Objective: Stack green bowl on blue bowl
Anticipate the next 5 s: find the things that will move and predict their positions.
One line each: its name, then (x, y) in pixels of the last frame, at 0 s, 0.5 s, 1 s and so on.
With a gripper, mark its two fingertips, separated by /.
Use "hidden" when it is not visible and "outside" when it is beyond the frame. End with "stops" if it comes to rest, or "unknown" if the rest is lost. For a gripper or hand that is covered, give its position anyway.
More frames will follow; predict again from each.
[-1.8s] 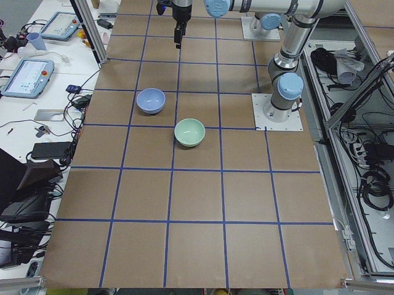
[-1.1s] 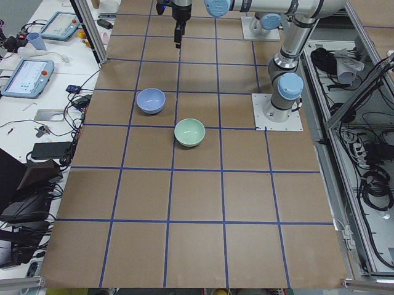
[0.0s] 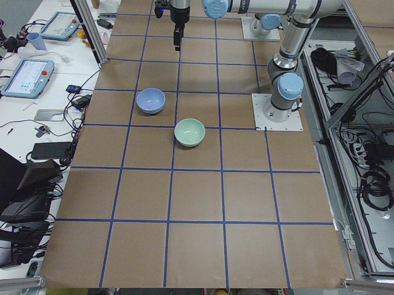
robot's left gripper: (178, 52)/(181, 39) (178, 56)/(180, 44) (178, 83)/(178, 68) (178, 113)/(179, 96) (181, 138)/(183, 121) (183, 152)/(185, 136) (185, 155)/(187, 140) (188, 155)/(189, 140) (190, 155)/(192, 139) (190, 154)/(191, 140) (190, 150)/(191, 145)

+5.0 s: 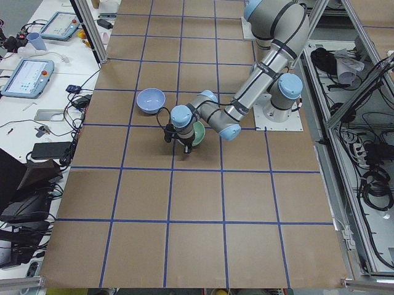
green bowl: (190, 132) (190, 133) (188, 131) (185, 129) (181, 124) (174, 113) (168, 105) (161, 100) (154, 95) stops
robot's left gripper: (190, 150)/(191, 146) (190, 149)/(190, 147) (189, 149)/(189, 147) (186, 147)/(186, 145) (181, 141)/(181, 139) (173, 127)/(173, 126) (163, 117)/(163, 116) (152, 104)/(152, 102) (146, 103)/(146, 101) (150, 106)/(150, 105) (151, 108)/(151, 106)

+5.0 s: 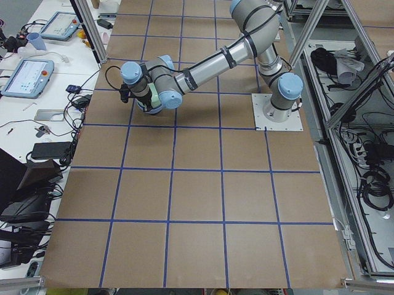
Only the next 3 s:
robot's left gripper: (151, 108)/(151, 106) (151, 110)/(151, 102) (152, 97)/(153, 81) (157, 63)/(158, 49) (173, 46)/(175, 33) (186, 41)/(188, 28) (182, 41)/(185, 29)

